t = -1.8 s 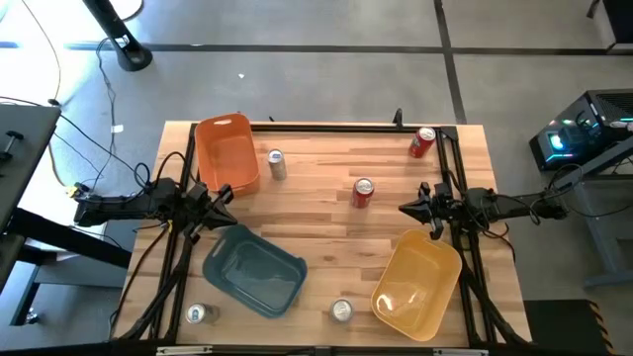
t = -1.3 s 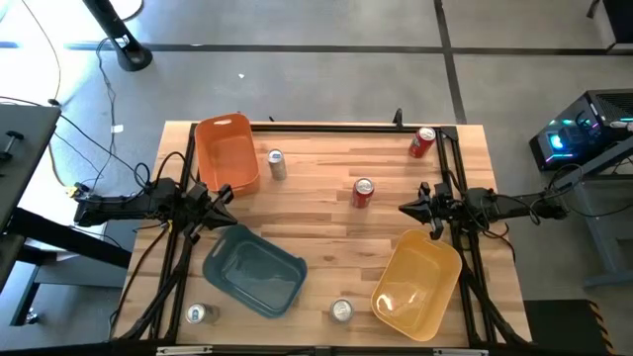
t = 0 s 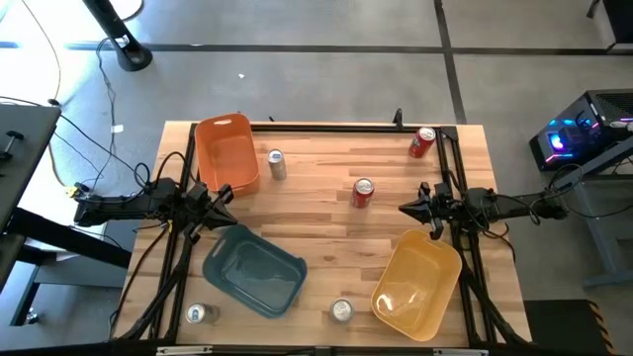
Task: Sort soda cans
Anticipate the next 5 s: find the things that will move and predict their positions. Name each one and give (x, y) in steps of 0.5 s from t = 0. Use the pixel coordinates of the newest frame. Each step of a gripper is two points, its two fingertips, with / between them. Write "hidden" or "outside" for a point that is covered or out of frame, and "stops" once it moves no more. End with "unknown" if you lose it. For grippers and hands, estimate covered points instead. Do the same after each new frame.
robot's left gripper: (236, 224)/(236, 224) (236, 224)/(236, 224) (236, 224)/(236, 224) (236, 224)/(236, 224) (236, 224)/(236, 224) (236, 224)/(236, 224) (235, 177)/(235, 177) (221, 146)/(221, 146) (235, 115)/(235, 115) (270, 111)/(270, 111) (256, 161)/(256, 169)
robot's right gripper: (399, 208)/(399, 208) (399, 208)/(399, 208) (399, 208)/(399, 208) (399, 208)/(399, 208) (399, 208)/(399, 208) (399, 208)/(399, 208) (399, 208)/(399, 208) (399, 208)/(399, 208) (402, 197)/(402, 197) (448, 156)/(448, 156) (389, 142)/(391, 138)

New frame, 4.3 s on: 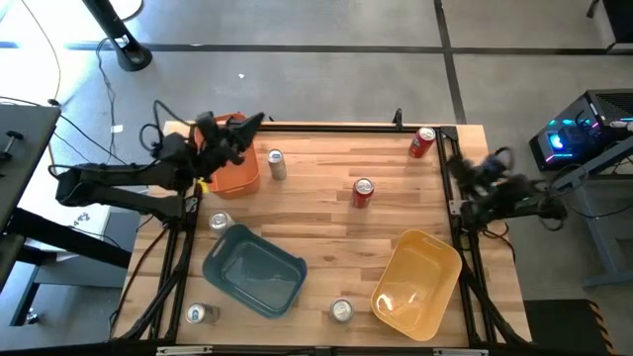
teal plastic bin: (254, 270) (254, 270) (254, 270) (254, 270) (254, 270) (262, 268) (285, 245) (304, 210) (308, 205) (311, 204) (313, 202)
robot's left gripper: (265, 114)/(265, 114) (254, 126)/(255, 131) (263, 199)/(260, 214) (279, 228)/(273, 245) (279, 237)/(274, 253) (280, 248)/(279, 248) (292, 219)/(292, 219) (299, 183)/(299, 183) (288, 195)/(288, 195) (290, 193)/(292, 193) (285, 183)/(294, 186)
robot's right gripper: (452, 156)/(452, 156) (407, 149)/(407, 148) (355, 152)/(366, 138) (361, 168)/(372, 150) (369, 174)/(379, 156) (371, 173)/(382, 156) (374, 171)/(384, 153) (356, 174)/(367, 159) (349, 174)/(360, 159) stops

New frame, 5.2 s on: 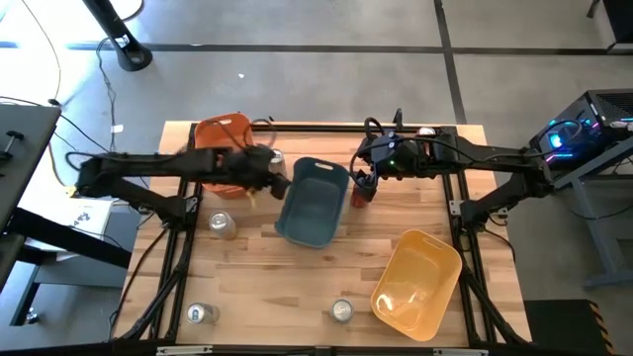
robot's left gripper: (280, 178)/(289, 183) (247, 218)/(252, 230) (218, 220)/(227, 231) (222, 215)/(230, 228) (213, 208)/(228, 228) (207, 217)/(223, 235) (213, 214)/(229, 232) (217, 219)/(233, 235) (218, 229)/(229, 242) (232, 159)/(246, 172) (228, 156)/(241, 168)
robot's right gripper: (348, 172)/(358, 156) (344, 164)/(354, 150) (344, 159)/(354, 144) stops

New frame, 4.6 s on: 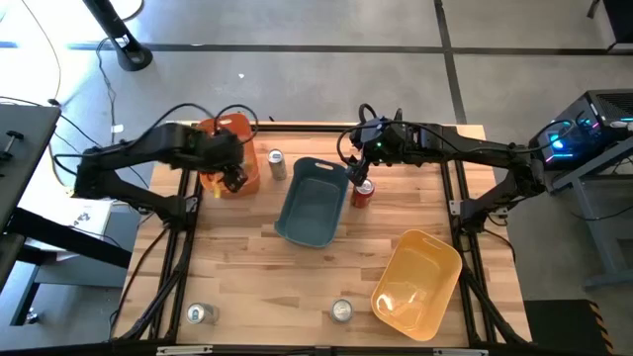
orange plastic bin: (228, 155) (229, 168) (231, 181) (232, 193) stops
robot's left gripper: (223, 155)/(237, 169) (228, 161)/(241, 173) (221, 194)/(235, 205) (219, 217)/(233, 227) (224, 194)/(238, 203) (225, 177)/(238, 188) (224, 175)/(240, 190) (229, 159)/(246, 174) (263, 142)/(278, 158) (266, 148)/(279, 167) (268, 157)/(274, 167)

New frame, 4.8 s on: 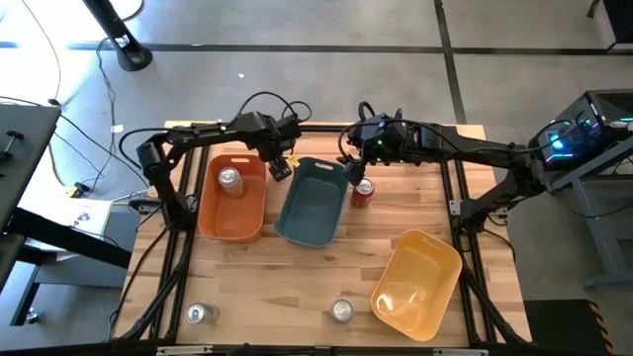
robot's left gripper: (270, 156)/(278, 168) (265, 135)/(273, 145) (295, 161)/(300, 174) (294, 170)/(299, 181) (290, 164)/(296, 176) (289, 164)/(298, 181) (287, 156)/(295, 174) (272, 141)/(283, 159) (267, 137)/(279, 156) (267, 143)/(280, 162) (269, 154)/(282, 173)
robot's right gripper: (338, 159)/(347, 144) (348, 145)/(359, 129) (367, 130)/(380, 116) (371, 136)/(384, 121) (372, 137)/(385, 123) (372, 137)/(385, 123) (371, 148)/(382, 134) (368, 159)/(381, 147) (358, 184)/(367, 170) (362, 187)/(373, 174) (354, 187)/(364, 174)

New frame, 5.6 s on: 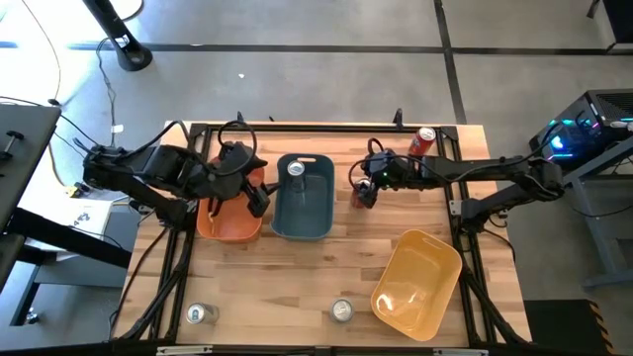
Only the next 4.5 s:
yellow plastic bin: (416, 285) (416, 285) (416, 285) (416, 285) (416, 285) (416, 285) (416, 279) (407, 246) (390, 209) (387, 201)
red soda can: (362, 193) hidden hidden hidden hidden (398, 223) hidden hidden (373, 183) (373, 183)
robot's left gripper: (268, 163)/(281, 183) (269, 163)/(282, 183) (270, 163)/(281, 184) (260, 151)/(272, 172) (247, 136)/(260, 158) (259, 129)/(271, 150) (267, 131)/(277, 153) (263, 130)/(274, 152) stops
robot's right gripper: (353, 185)/(362, 170) (352, 195)/(360, 180) (359, 197)/(368, 184) (364, 190)/(371, 177) (369, 179)/(377, 165) (398, 228)/(408, 215) (406, 250)/(416, 237) (380, 213)/(390, 202) (363, 173)/(374, 163) (367, 178)/(377, 169)

